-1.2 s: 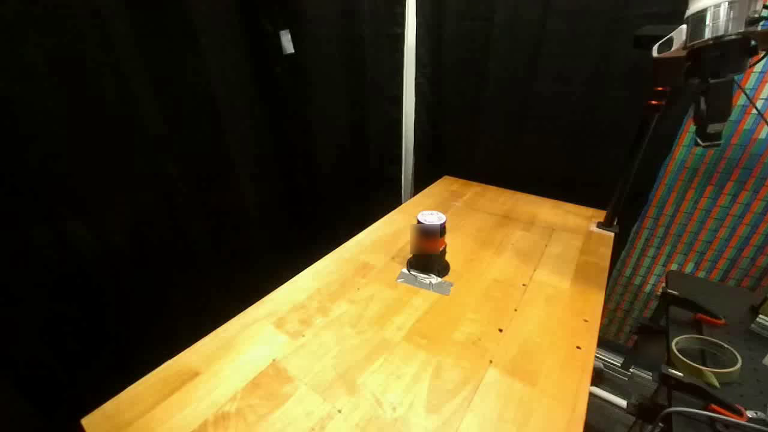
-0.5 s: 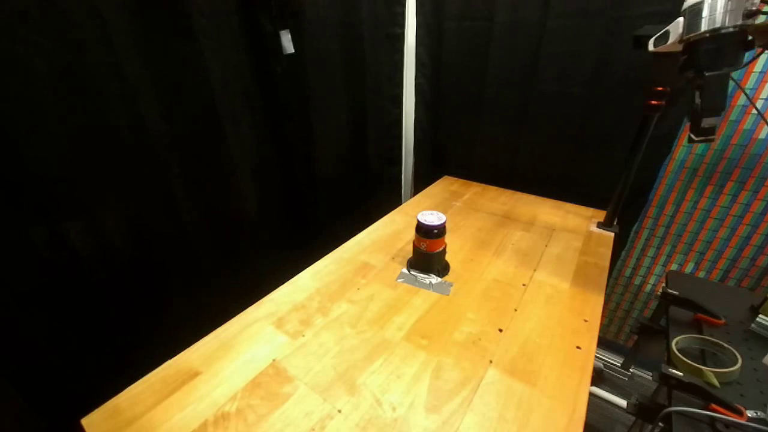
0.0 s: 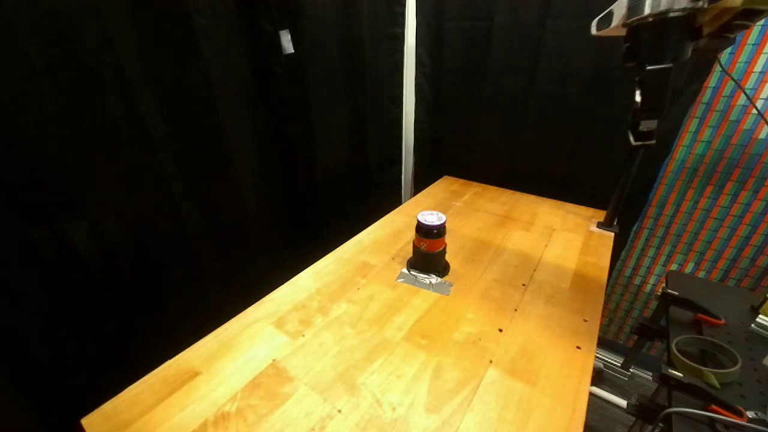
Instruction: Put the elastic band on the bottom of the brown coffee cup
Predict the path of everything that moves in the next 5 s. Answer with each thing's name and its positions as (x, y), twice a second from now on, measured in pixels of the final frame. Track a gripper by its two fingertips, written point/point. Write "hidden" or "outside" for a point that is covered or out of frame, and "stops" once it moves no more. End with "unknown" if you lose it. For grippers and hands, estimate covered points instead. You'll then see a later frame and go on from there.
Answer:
thin elastic band: (641, 139) (516, 176) (459, 190) (433, 200) (423, 211) (423, 219) (431, 221) (435, 224) stops
gripper: (636, 143)/(642, 147) (520, 173)/(508, 185) (464, 183)/(447, 199) (441, 193)/(420, 210) (431, 206)/(411, 221) (431, 214)/(410, 229) (442, 218)/(420, 232) (449, 217)/(427, 229) (459, 229)/(440, 241) (458, 230)/(451, 235) (457, 231)/(457, 231)

